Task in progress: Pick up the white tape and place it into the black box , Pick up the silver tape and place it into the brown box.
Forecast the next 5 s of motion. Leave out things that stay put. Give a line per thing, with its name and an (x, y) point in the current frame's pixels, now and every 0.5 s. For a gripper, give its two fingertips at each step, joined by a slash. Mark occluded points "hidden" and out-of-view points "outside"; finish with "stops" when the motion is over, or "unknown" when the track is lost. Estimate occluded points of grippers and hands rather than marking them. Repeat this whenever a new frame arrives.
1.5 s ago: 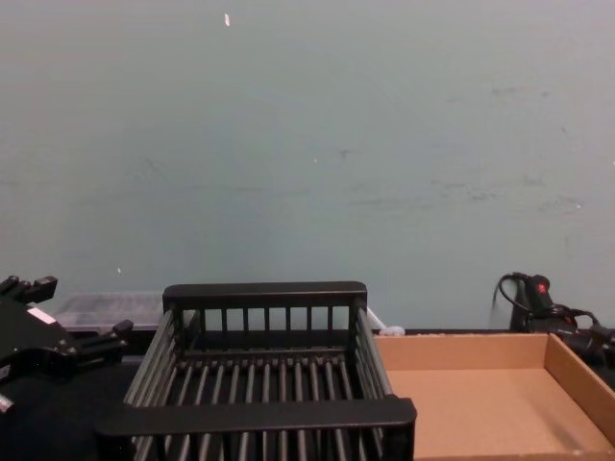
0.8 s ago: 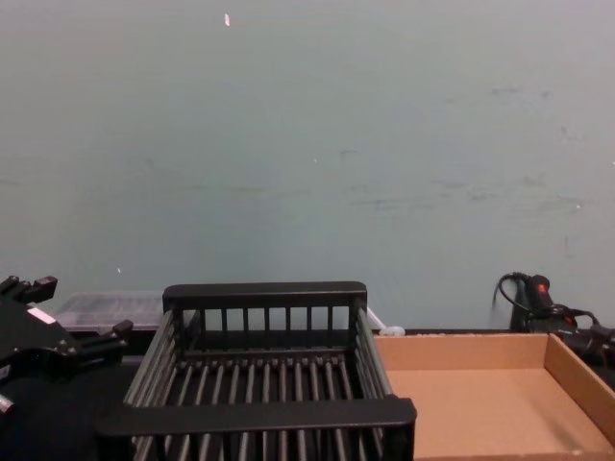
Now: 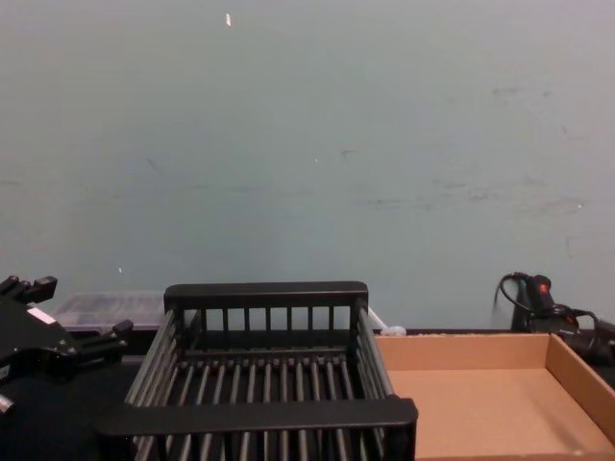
robot's right gripper: (604, 321)/outside outside outside outside outside outside outside outside outside outside outside

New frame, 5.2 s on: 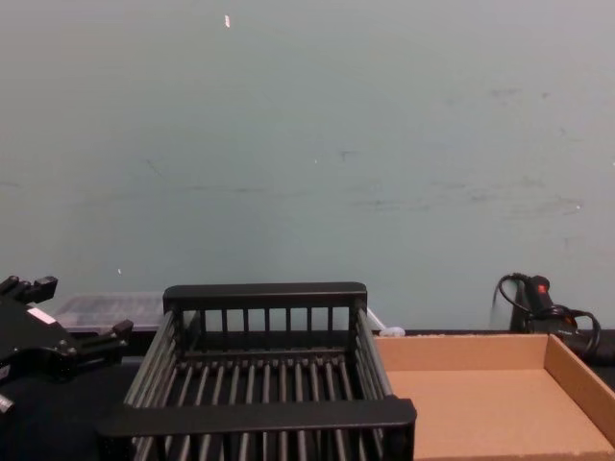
white tape roll: hidden hidden hidden (613, 433) (584, 411) (527, 375) (456, 345) (403, 335) (357, 319) (323, 312) (314, 343)
robot's right gripper: outside outside outside outside outside (555, 336)/(562, 334) (483, 307)/(490, 304) (436, 302)/(442, 299) (389, 284)/(395, 281) (354, 276)/(360, 273) (336, 278)/(342, 275)

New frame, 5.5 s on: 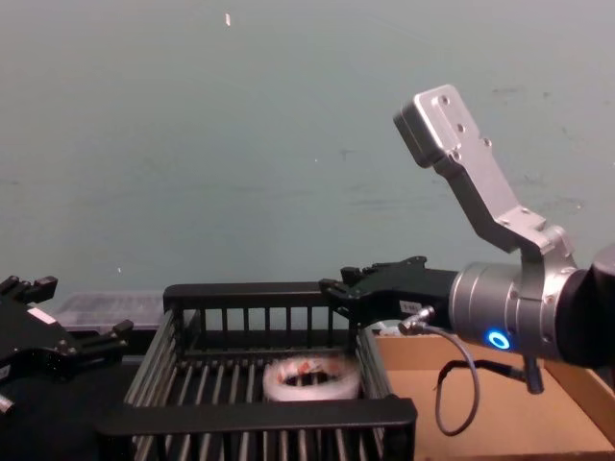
robot's right gripper: (331, 279)/(346, 272) (315, 286)/(359, 266) (307, 290)/(367, 262) (308, 289)/(370, 262) (318, 292)/(383, 263) (349, 299)/(417, 270) (382, 343)/(451, 310) (410, 407)/(477, 361) outside/(495, 422) outside outside

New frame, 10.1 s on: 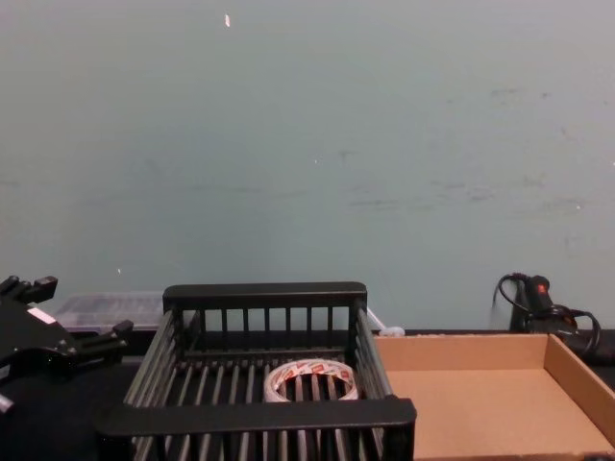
silver tape roll: hidden (437, 459) (452, 396) (468, 338) (482, 310) (488, 316) (490, 334) (485, 355) (490, 380) (494, 400) (494, 400)
robot's right gripper: outside (454, 439)/(464, 432) (469, 363)/(480, 359) (488, 295)/(499, 293) (509, 273)/(520, 272) (509, 284)/(521, 283) (515, 306)/(526, 306) (502, 325)/(513, 324) (501, 325)/(512, 324) (484, 325)/(524, 321) (471, 327)/(538, 320)

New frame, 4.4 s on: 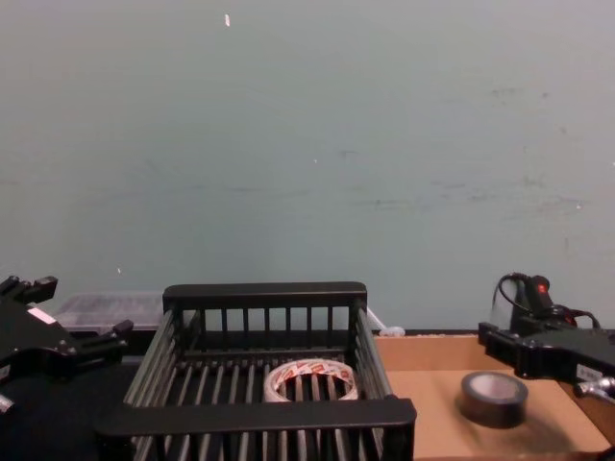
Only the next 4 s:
robot's right gripper: (488, 324)/(520, 321) (473, 326)/(535, 320) (471, 327)/(538, 320) (480, 310)/(553, 299) (494, 314)/(573, 298) (500, 328)/(583, 308) (505, 354)/(588, 334) (503, 363)/(585, 343) (503, 362)/(585, 341)

